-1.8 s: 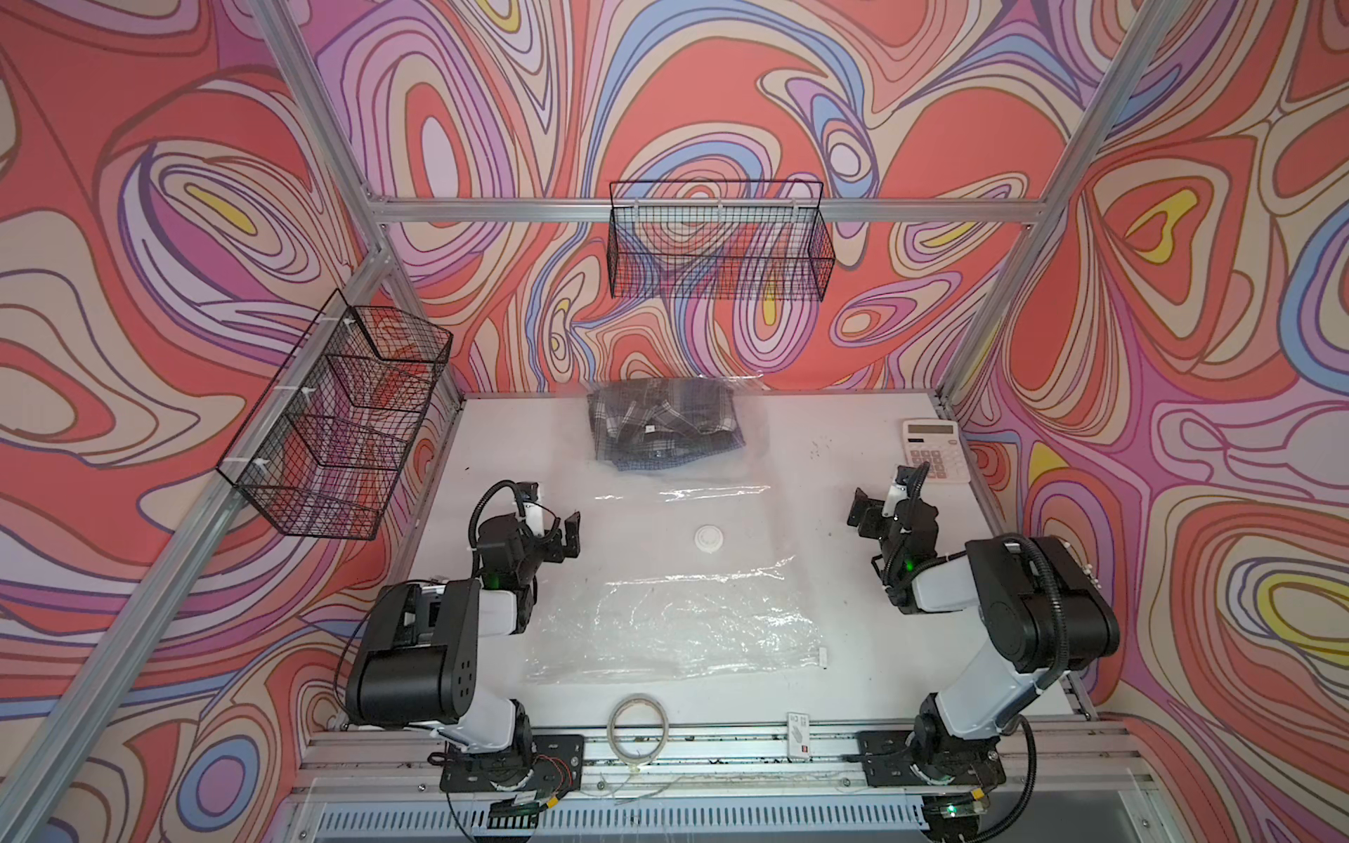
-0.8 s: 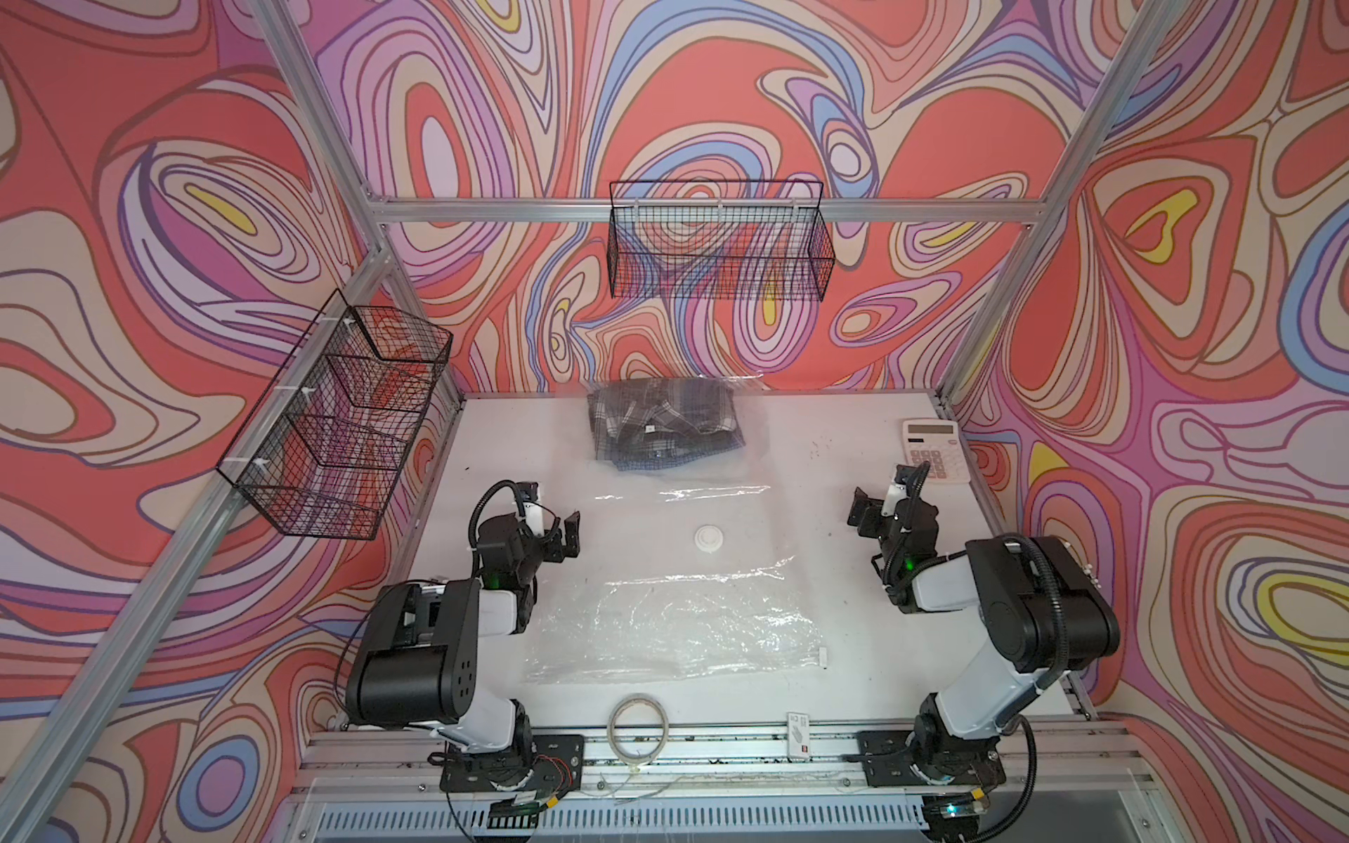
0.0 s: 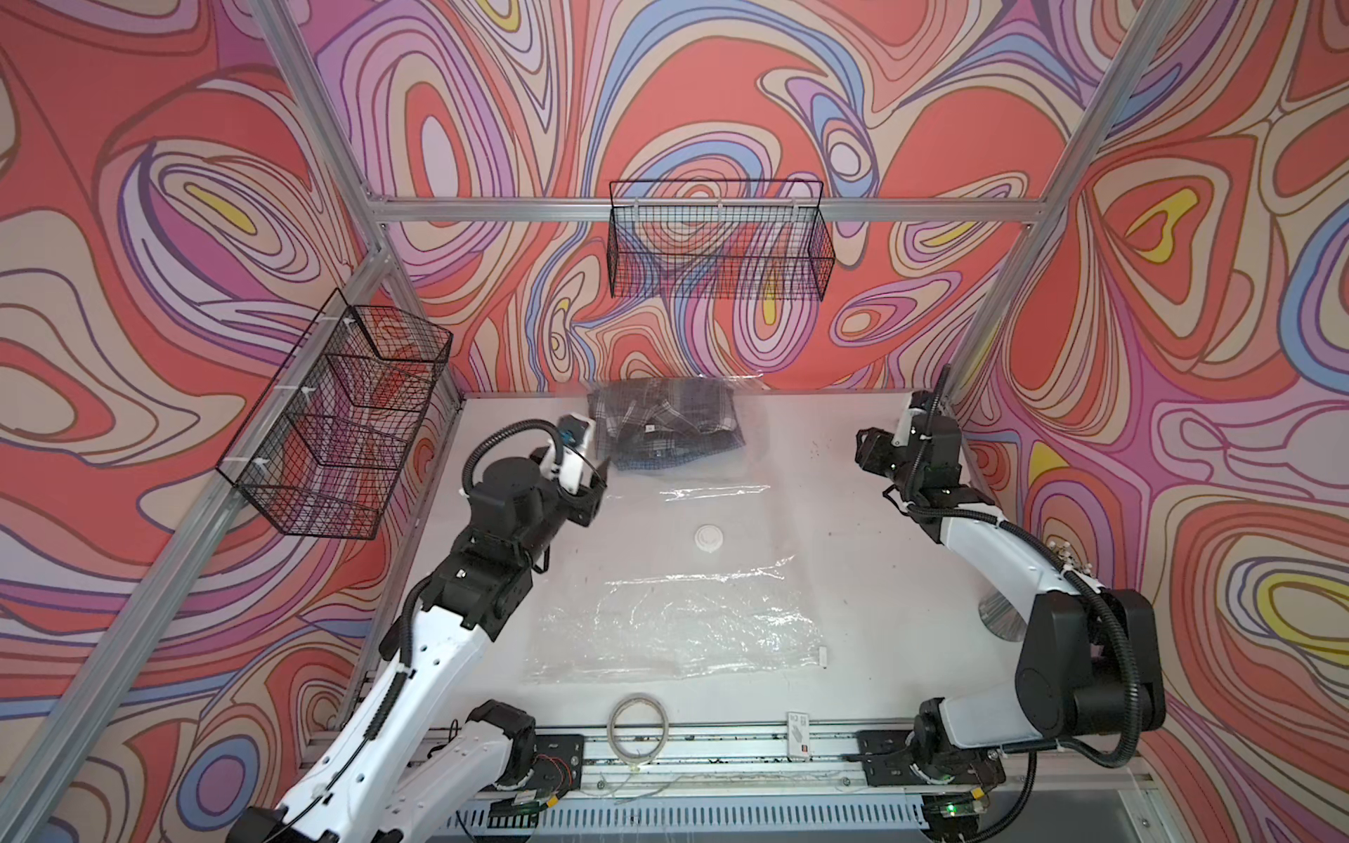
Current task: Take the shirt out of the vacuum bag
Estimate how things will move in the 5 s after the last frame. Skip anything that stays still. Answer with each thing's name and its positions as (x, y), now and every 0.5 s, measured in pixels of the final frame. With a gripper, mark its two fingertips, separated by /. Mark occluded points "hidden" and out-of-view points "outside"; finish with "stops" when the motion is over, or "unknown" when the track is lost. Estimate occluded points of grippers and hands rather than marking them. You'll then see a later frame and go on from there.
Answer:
clear plastic vacuum bag: (672, 535) (672, 535) (672, 535) (672, 534) (667, 529) (646, 519) (643, 511) stops
dark grey plaid shirt: (664, 421) (664, 421) (664, 421) (664, 421) (649, 422) (594, 427) (576, 435) stops
blue checked shirt: (664, 430) (664, 430) (664, 430) (664, 430) (650, 431) (597, 436) (580, 443) stops
robot's left gripper: (574, 446)/(608, 462) (623, 614)/(631, 657) (629, 644)/(627, 685) (629, 631)/(628, 661) (635, 631)/(635, 632) (643, 622)/(643, 623) (670, 590)/(670, 591) (678, 573)/(678, 574) (698, 531)/(698, 531) (695, 532)/(696, 532) (697, 515)/(698, 516)
robot's right gripper: (858, 434)/(884, 443) (809, 486)/(836, 495) (786, 500)/(810, 511) (767, 478)/(784, 487) (730, 460)/(731, 460) (656, 444)/(658, 445) (697, 417)/(705, 421) (764, 467)/(775, 471) (739, 522)/(748, 526) (745, 503)/(755, 505) (735, 582)/(744, 581)

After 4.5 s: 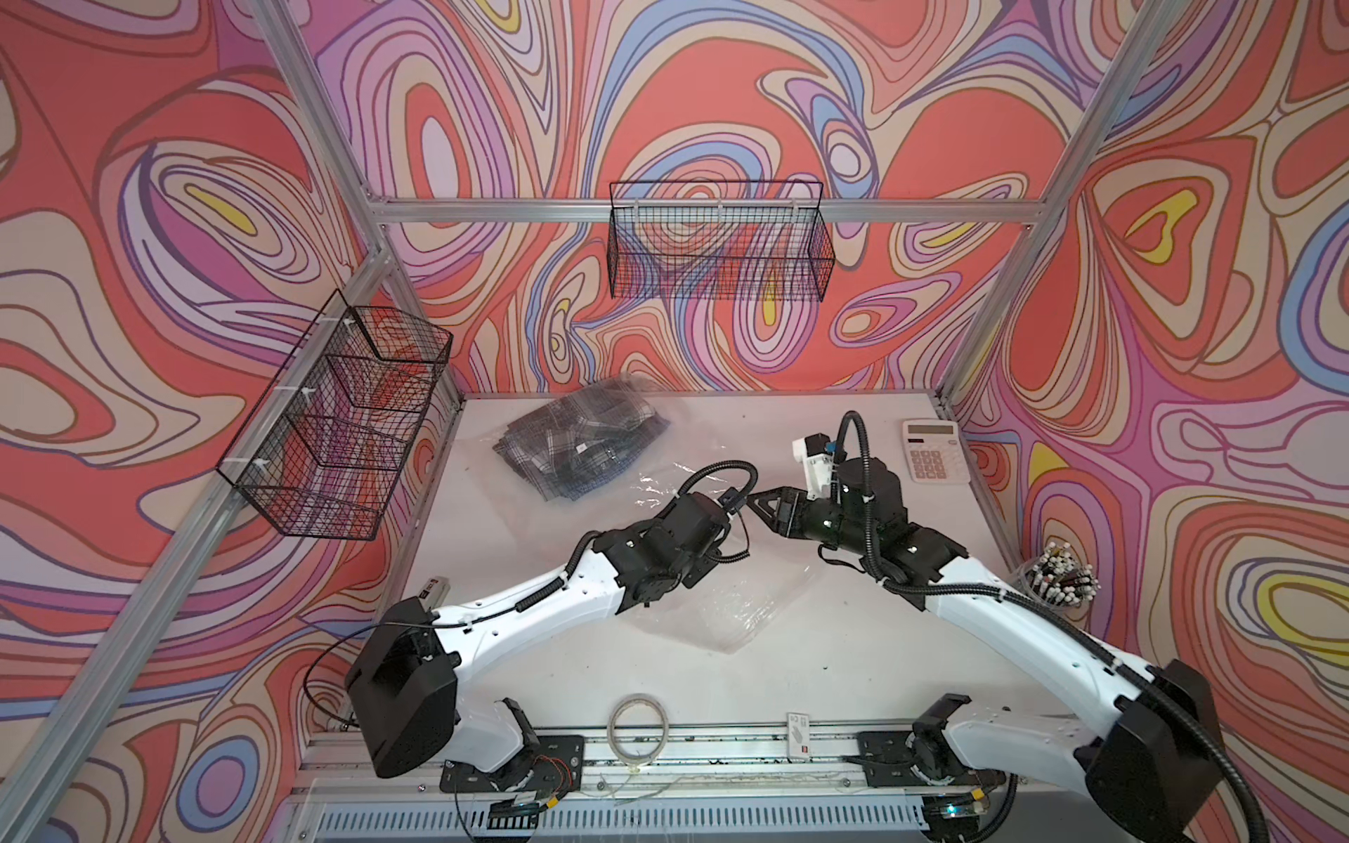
clear plastic vacuum bag: (645, 508) (647, 506) (649, 504) (651, 504) (653, 504) (657, 500) (663, 496) stops
robot's left gripper: (696, 533)/(696, 533) (697, 515)/(698, 516) (697, 504)/(697, 505) (701, 503)/(702, 503) (694, 497)/(694, 498) (694, 492)/(695, 493) (721, 478)/(721, 479) (734, 482)/(735, 483) (741, 486)/(741, 486) (747, 493)/(748, 494) (726, 475)/(755, 498)
robot's right gripper: (747, 499)/(757, 501) (734, 582)/(743, 581) (710, 596)/(721, 594) (720, 602)/(730, 598) (704, 598)/(713, 595) (689, 575)/(700, 574) (665, 519)/(675, 523) (634, 497)/(643, 503) (620, 464)/(631, 475) (611, 448)/(620, 460) (616, 448)/(616, 448)

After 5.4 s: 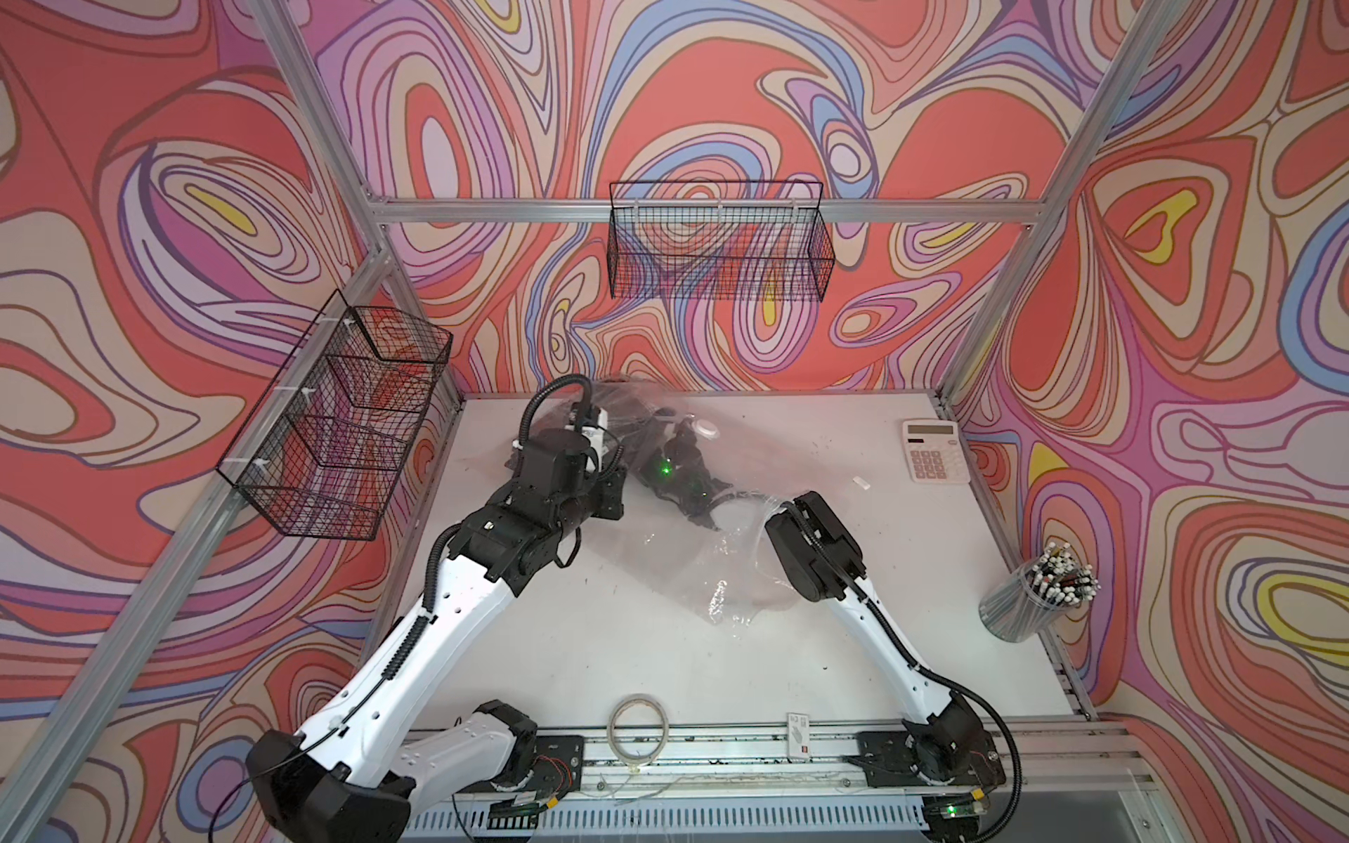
clear plastic vacuum bag: (672, 495) (685, 501) (696, 508) (700, 512) (700, 513) (700, 515) (701, 521) (699, 525) (699, 528) (703, 537) (706, 554)
dark grey plaid shirt: (592, 438) (613, 455) (627, 471) (634, 481) (636, 483) (638, 486) (680, 516) (738, 550) (779, 575) (790, 581) (795, 580)
robot's left gripper: (606, 468)/(626, 470) (569, 493)/(570, 493) (541, 506)/(541, 506) (537, 489)/(538, 489) (536, 497)/(536, 497) (538, 496)/(539, 496) (537, 498)/(538, 498) (528, 503)/(529, 503) (527, 503)/(528, 503) (525, 506)/(531, 501) (533, 494)/(550, 484)
robot's right gripper: (627, 455)/(627, 455) (648, 475)/(648, 475) (667, 492)/(667, 492) (677, 504)/(677, 504) (677, 504)/(677, 504) (681, 508)/(681, 508) (724, 538)/(724, 538) (801, 572)/(801, 572) (844, 605)/(844, 605) (858, 590)/(881, 608) (910, 554)/(943, 581)

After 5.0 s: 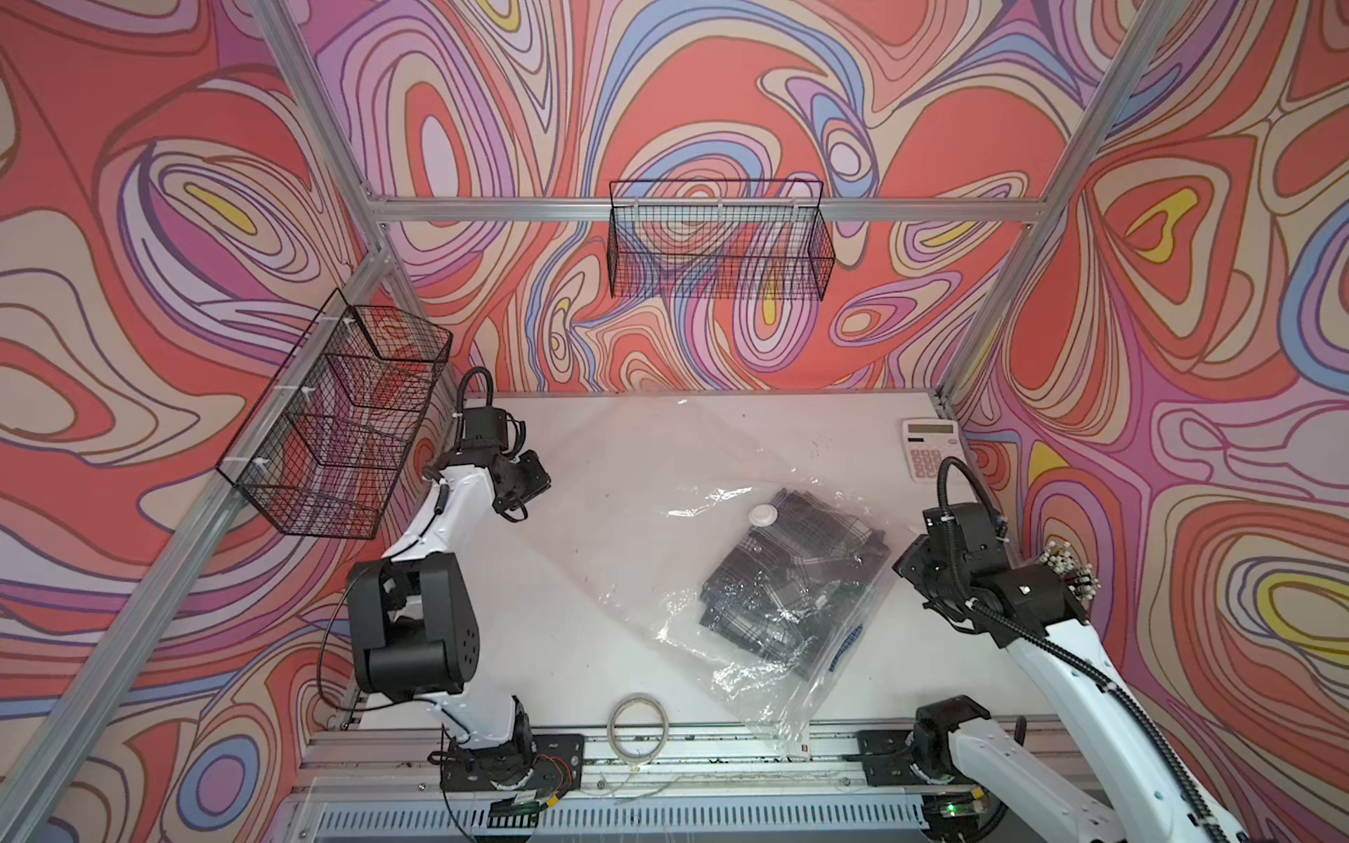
clear plastic vacuum bag: (706, 554) (706, 554) (706, 554) (706, 554) (702, 551) (674, 542) (628, 529) (583, 517) (559, 509) stops
dark grey plaid shirt: (795, 580) (795, 580) (795, 580) (795, 580) (790, 577) (759, 564) (709, 544) (658, 524) (635, 506) stops
blue checked shirt: (797, 586) (797, 586) (797, 586) (797, 586) (792, 584) (761, 570) (711, 549) (661, 528) (637, 511) stops
robot's left gripper: (532, 492)/(547, 482) (531, 548)/(555, 533) (534, 575)/(557, 555) (541, 566)/(562, 547) (551, 547)/(559, 540) (543, 501)/(544, 501) (517, 497)/(532, 486) (518, 479)/(541, 468) (566, 498)/(591, 491) (634, 512)/(661, 513) (692, 520)/(719, 528)
robot's right gripper: (907, 556)/(938, 583) (863, 549)/(898, 572) (860, 559)/(894, 581) (865, 570)/(897, 593) (848, 566)/(867, 582) (837, 551)/(848, 564) (756, 506)/(768, 517) (707, 493)/(715, 504) (685, 462)/(691, 473) (695, 453)/(710, 470) (762, 459)/(784, 472)

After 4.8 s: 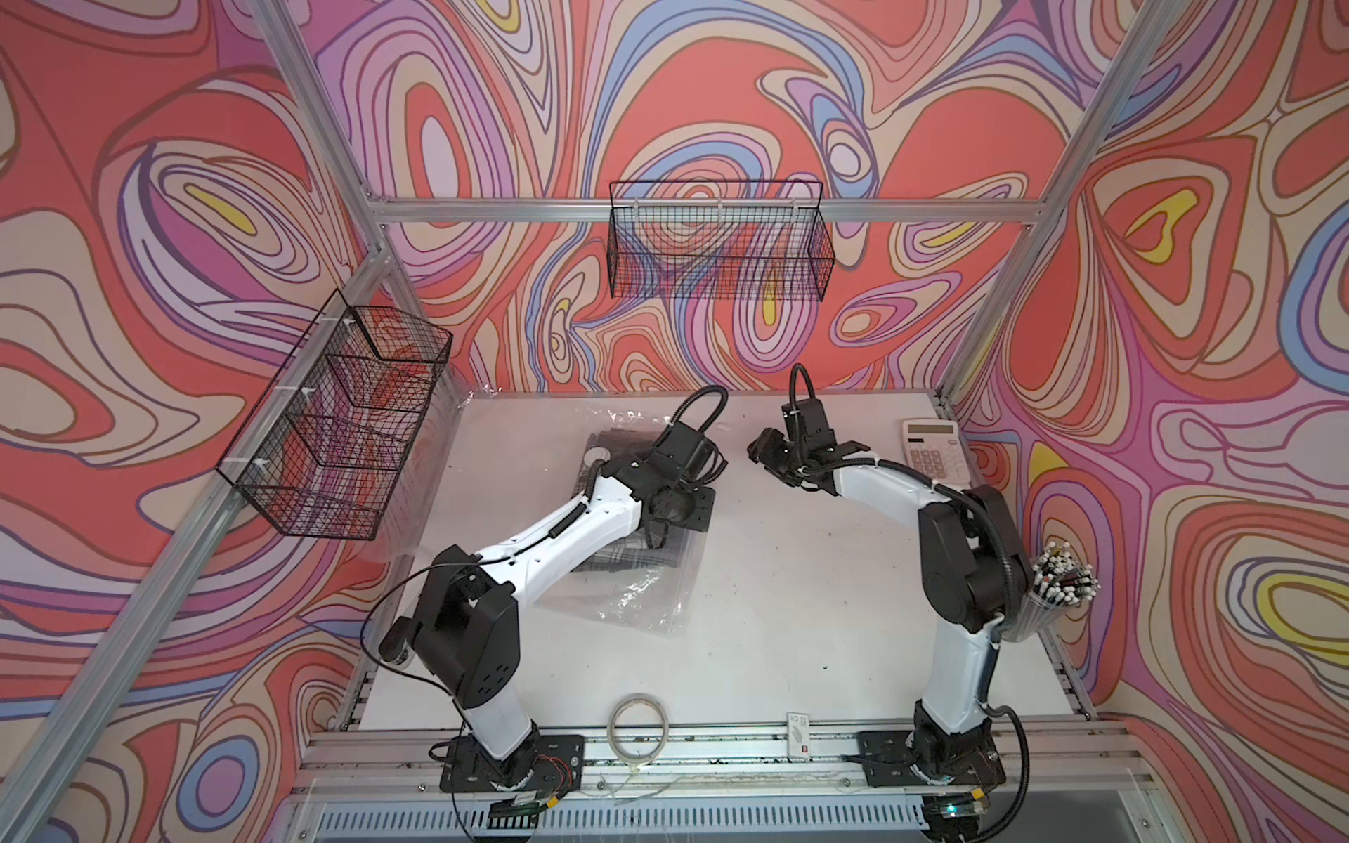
robot's left gripper: (682, 508)/(709, 514) (675, 534)/(700, 546) (669, 531)/(683, 539) (670, 519)/(671, 519) (660, 497)/(661, 498) (655, 498)/(656, 498) (659, 502)/(659, 502) (657, 508)/(658, 508) stops
robot's right gripper: (748, 448)/(770, 463) (782, 500)/(806, 512) (773, 510)/(793, 521) (744, 517)/(759, 525) (681, 503)/(694, 510) (673, 502)/(684, 509) (664, 502)/(671, 507) (674, 501)/(674, 501) (678, 497)/(688, 502) (680, 503)/(681, 504) (685, 488)/(686, 489)

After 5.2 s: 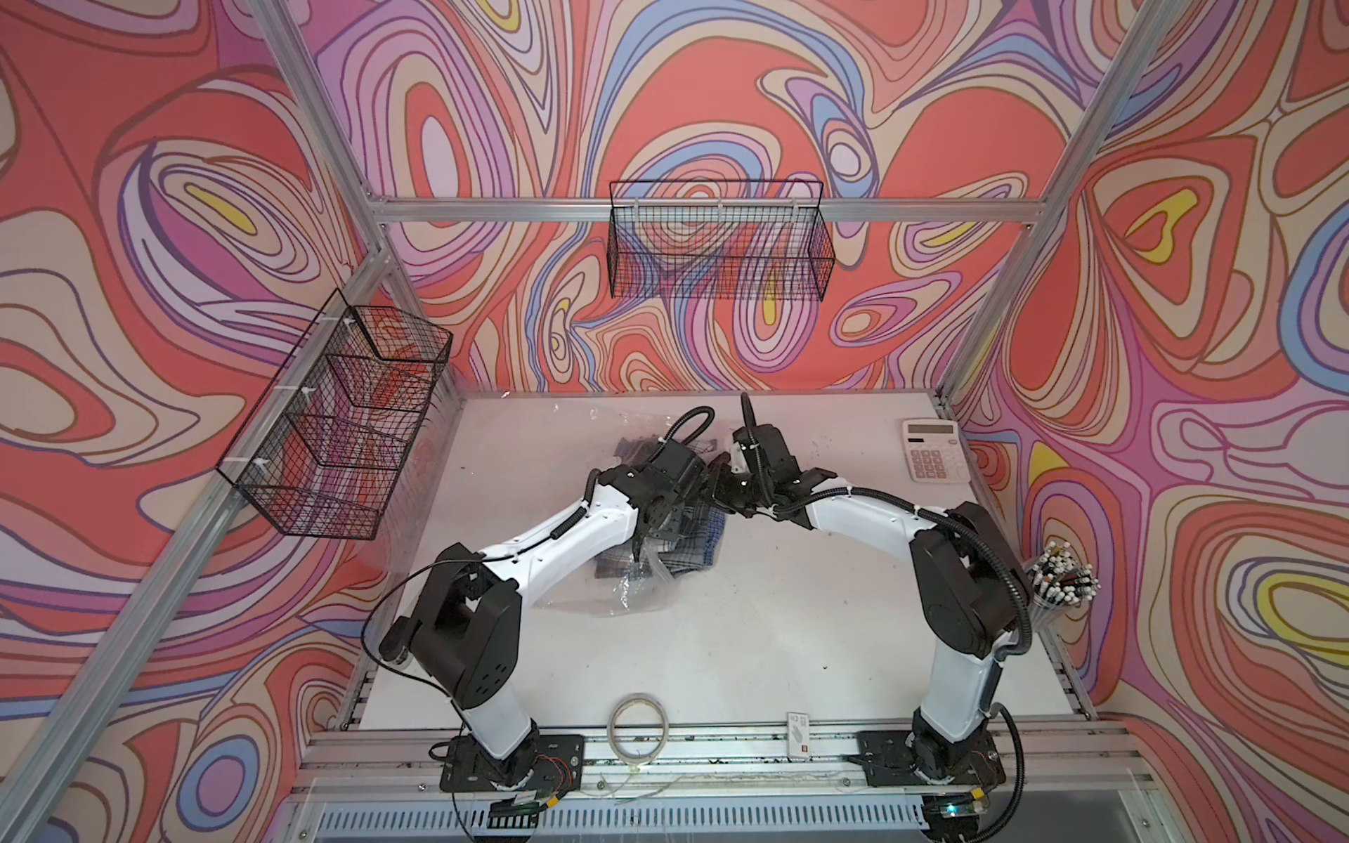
dark grey plaid shirt: (662, 504) (698, 508) (757, 520) (805, 528) (834, 522) (820, 484) (824, 468) stops
blue checked shirt: (651, 508) (660, 510) (672, 517) stops
robot's left gripper: (648, 517)/(649, 517) (647, 519)/(648, 519) (647, 522)/(648, 522) (641, 518)/(642, 518) (634, 518)/(635, 518) (623, 516)/(624, 516) stops
robot's right gripper: (697, 491)/(697, 492) (741, 478)/(742, 478) (810, 504)/(810, 504) (852, 516)/(853, 516) (878, 515)/(879, 516) (861, 486)/(861, 487) (862, 462)/(873, 467) (785, 447)/(818, 447) (764, 479)/(797, 478) (781, 487)/(813, 484) (772, 486)/(802, 491)

